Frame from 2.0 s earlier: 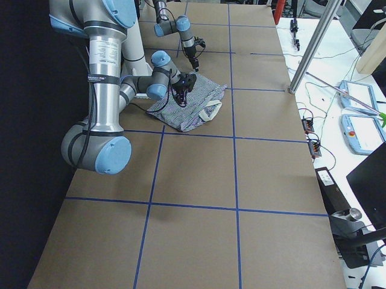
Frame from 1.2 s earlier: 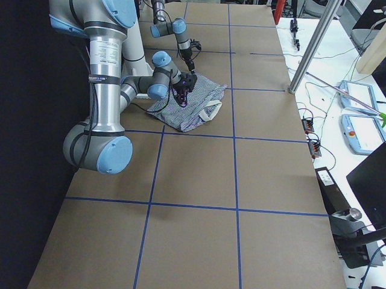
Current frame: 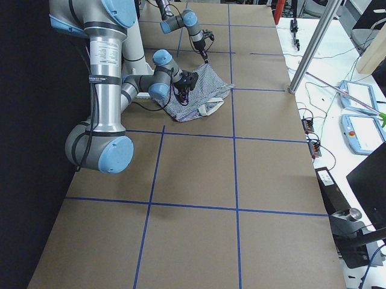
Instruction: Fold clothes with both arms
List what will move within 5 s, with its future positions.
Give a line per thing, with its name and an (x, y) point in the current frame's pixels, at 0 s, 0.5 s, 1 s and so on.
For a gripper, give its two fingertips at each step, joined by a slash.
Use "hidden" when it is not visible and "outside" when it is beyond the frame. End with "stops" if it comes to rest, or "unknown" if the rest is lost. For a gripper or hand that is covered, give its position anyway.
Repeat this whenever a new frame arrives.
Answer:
striped shirt with white collar: (195, 96) (213, 87) (219, 86) (223, 85) stops
robot's left gripper: (207, 64)/(207, 64) (238, 63)/(238, 63) (254, 69)/(254, 70) (261, 63)/(263, 65) (253, 51)/(256, 54) (246, 49)/(248, 50) stops
robot's right gripper: (194, 88)/(188, 102) (195, 85)/(189, 99) (197, 82)/(192, 96) (203, 83)/(198, 96) (206, 74)/(201, 85) (196, 79)/(192, 88) (192, 84)/(188, 91) (192, 85)/(188, 92) (191, 86)/(187, 92) (191, 87)/(188, 92) (190, 89)/(189, 90)

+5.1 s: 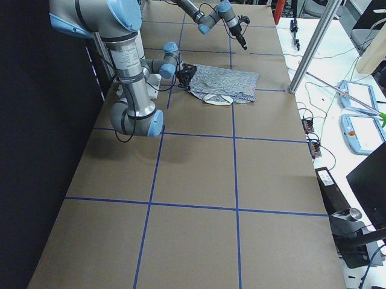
striped shirt with white collar: (224, 85) (222, 85) (220, 86) (219, 86) (218, 86) (218, 86) (218, 86) (218, 86) (217, 86) (216, 86) (214, 86)
robot's left gripper: (244, 49)/(246, 50) (244, 48)/(246, 50) (231, 51)/(234, 51) (204, 59)/(207, 60) (190, 65)/(193, 67) (187, 67)/(190, 70) (187, 68)/(189, 70) (186, 69)/(188, 71) (185, 69)/(187, 71) (186, 69)/(186, 69) (180, 58)/(180, 58)

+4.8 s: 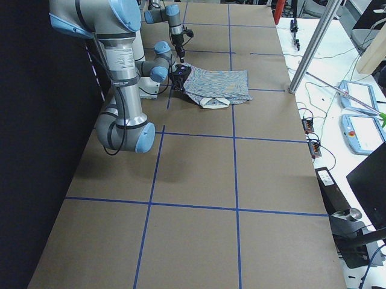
striped shirt with white collar: (215, 86) (214, 85) (220, 85) (222, 86) (223, 87) stops
robot's left gripper: (183, 64)/(183, 64) (189, 54)/(189, 54) (213, 51)/(213, 51) (219, 53)/(219, 53) (227, 56)/(227, 56) (242, 61)/(244, 63) (242, 54)/(245, 59) (240, 38)/(242, 43) (244, 7)/(242, 14) outside outside
robot's right gripper: (184, 91)/(184, 91) (192, 82)/(192, 82) (217, 82)/(216, 82) (224, 83)/(224, 83) (229, 87)/(229, 87) (244, 97)/(244, 99) (254, 92)/(252, 102) (265, 96)/(264, 108) (274, 121)/(278, 136) (269, 148)/(275, 167) (248, 167)/(256, 186)

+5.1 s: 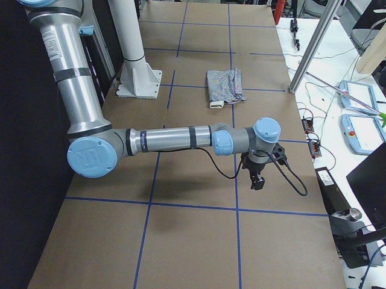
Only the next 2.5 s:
robot's left gripper: outside outside/(214, 0) (217, 1)/(214, 4) (214, 3)/(212, 6) outside outside
robot's right gripper: (244, 169)/(252, 187) (231, 162)/(239, 181) (240, 169)/(248, 190) (236, 176)/(245, 196) (229, 177)/(239, 196) (226, 168)/(234, 188)

